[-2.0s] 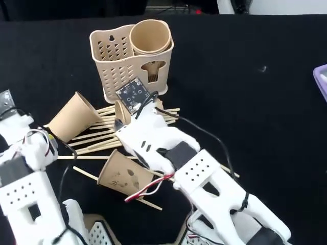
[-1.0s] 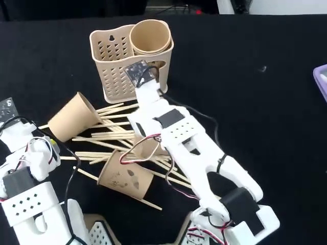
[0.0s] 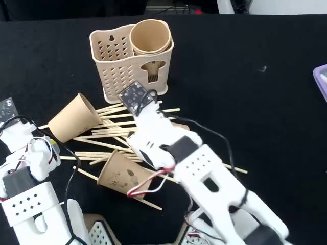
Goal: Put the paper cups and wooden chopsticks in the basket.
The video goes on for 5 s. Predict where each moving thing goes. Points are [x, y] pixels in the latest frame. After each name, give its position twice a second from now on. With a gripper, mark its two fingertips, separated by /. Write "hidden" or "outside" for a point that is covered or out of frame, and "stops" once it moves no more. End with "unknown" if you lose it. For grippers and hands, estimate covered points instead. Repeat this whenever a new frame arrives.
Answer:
brown paper cup: [166, 138] [179, 124] [193, 109] [199, 88] [167, 46] [151, 30] [149, 34] [149, 37] stops
wooden chopstick: [204, 158] [200, 163] [195, 168] [192, 173] stops
left gripper: [54, 140]/[49, 143] [54, 140]/[49, 143] [54, 140]/[49, 143] [54, 140]/[49, 143] [54, 140]/[49, 143] [55, 141]/[50, 144] [55, 142]/[50, 144] [61, 140]/[52, 142] [74, 135]/[57, 135] [86, 130]/[62, 129] [89, 119]/[67, 118]
right gripper: [134, 136]/[141, 130] [165, 120]/[172, 115] [195, 104]/[202, 101] [215, 81]/[222, 80] [185, 36]/[193, 35] [169, 21]/[176, 21] [166, 19]/[177, 18] [175, 30]/[188, 28] [193, 75]/[203, 73] [208, 113]/[214, 111] [206, 121]/[211, 119]

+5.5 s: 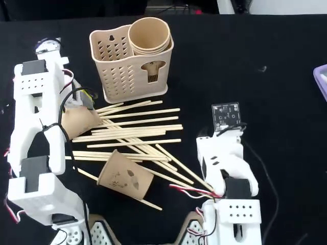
brown paper cup: [74, 118] [69, 120] [52, 128] [40, 97] [55, 33] [131, 20] [159, 30] [163, 32] [161, 31] [158, 31] [153, 30]
left gripper: [92, 108]/[73, 108] [85, 110]/[69, 108] [62, 122]/[56, 121] [31, 94]/[25, 93] [50, 47]/[45, 46] [119, 21]/[113, 23] [149, 32]/[144, 33] [154, 33]/[148, 33] [152, 30]/[146, 30] [151, 28]/[144, 28] [142, 12]/[136, 23]

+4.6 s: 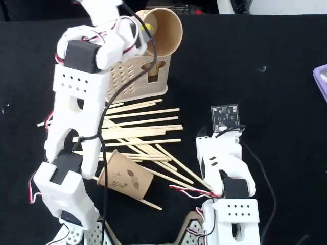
brown paper cup: [158, 31] [152, 29] [151, 29] [151, 29] [150, 27] [147, 27] [149, 31] stops
brown paper cup with leaf print: [125, 176] [125, 176] [125, 176] [125, 176] [125, 176] [125, 176] [125, 176] [125, 176] [127, 177] [132, 182] [133, 182]
left gripper: [150, 28]/[143, 28] [140, 8]/[134, 22] [138, 1]/[131, 21] [144, 11]/[136, 18] [147, 7]/[139, 15] [144, 1]/[134, 18] [131, 5]/[122, 18] [114, 44]/[105, 52] [107, 116]/[97, 117] [115, 161]/[106, 159] [116, 158]/[105, 155]

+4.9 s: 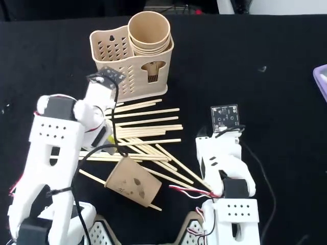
brown paper cup with leaf print: [133, 182] [133, 182] [133, 181] [134, 174] [132, 166] [132, 165] [131, 165] [135, 155] [141, 141] [145, 123] [146, 112]
wooden chopstick: [120, 156] [120, 156] [120, 156] [120, 156] [120, 155] [120, 154] [120, 154] [120, 150] [121, 146] stops
left gripper: [113, 152]/[103, 150] [126, 183]/[114, 176] [123, 190]/[115, 179] [118, 186]/[115, 172] [114, 177]/[111, 166] [118, 171]/[112, 161] [122, 165]/[112, 157] [127, 170]/[118, 155] [131, 172]/[123, 150] [128, 152]/[123, 133] [124, 139]/[121, 123]

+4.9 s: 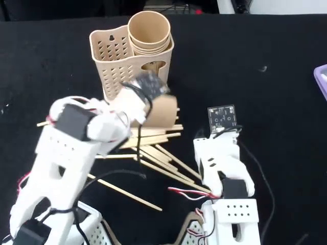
brown paper cup with leaf print: [148, 108] [139, 127] [133, 147] [133, 146] [135, 134] [139, 126] [139, 135] [136, 184] [157, 195] [169, 201] [167, 201]
left gripper: [126, 137]/[123, 120] [116, 148]/[115, 134] [110, 161]/[112, 148] [112, 161]/[113, 146] [118, 155]/[116, 137] [129, 155]/[123, 134] [133, 152]/[127, 137] [137, 152]/[129, 142] [136, 180]/[132, 166] [139, 200]/[138, 184] [156, 211]/[154, 201]
right gripper: [200, 129]/[205, 127] [200, 129]/[205, 127] [200, 129]/[205, 127] [174, 134]/[179, 132] [156, 133]/[161, 131] [155, 130]/[160, 128] [156, 130]/[160, 128] [162, 130]/[167, 128] [189, 122]/[193, 121] [216, 116]/[221, 116] [243, 119]/[247, 119]

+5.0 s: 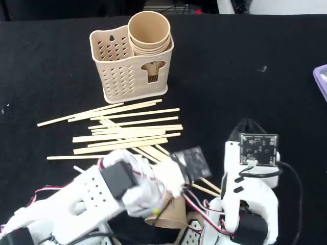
brown paper cup with leaf print: [167, 201] [168, 199] [172, 201] [172, 194] [141, 115] [131, 70] [138, 54] [145, 38] [146, 33] [145, 38] [155, 26]
left gripper: [157, 212]/[155, 202] [162, 218]/[158, 207] [160, 213]/[157, 204] [152, 200]/[150, 194] [118, 133]/[115, 126] [113, 92]/[108, 87] [122, 71]/[117, 67] [131, 50]/[127, 47] [134, 36]/[129, 34] [137, 31]/[132, 29] [146, 8]/[139, 13]
right gripper: [244, 119]/[249, 119] [259, 125]/[263, 125] [262, 129]/[267, 129] [258, 130]/[263, 130] [238, 129]/[243, 128] [211, 129]/[216, 128] [210, 130]/[215, 129] stops

